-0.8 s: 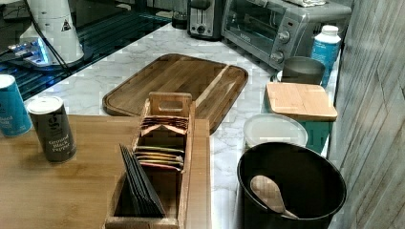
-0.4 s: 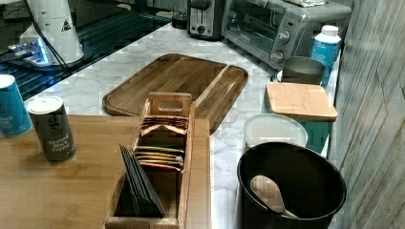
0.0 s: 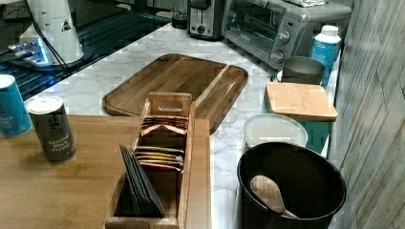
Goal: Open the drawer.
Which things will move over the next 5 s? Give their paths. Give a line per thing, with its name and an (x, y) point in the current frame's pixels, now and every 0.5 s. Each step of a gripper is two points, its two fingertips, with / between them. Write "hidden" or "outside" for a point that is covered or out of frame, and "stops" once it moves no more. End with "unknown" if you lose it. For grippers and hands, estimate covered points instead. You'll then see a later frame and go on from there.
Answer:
black robot gripper: outside outside (172, 46)/(180, 32) (156, 61)/(166, 46) (141, 76)/(152, 60) (128, 92)/(140, 76) (120, 103)/(134, 86) (114, 113)/(130, 94) (109, 120)/(127, 101) (108, 124)/(126, 107) (106, 128)/(126, 113)

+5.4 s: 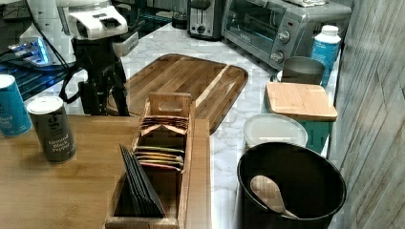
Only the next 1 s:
black robot gripper: (104, 131)/(125, 118) (102, 122)/(121, 109) (101, 116)/(119, 103)

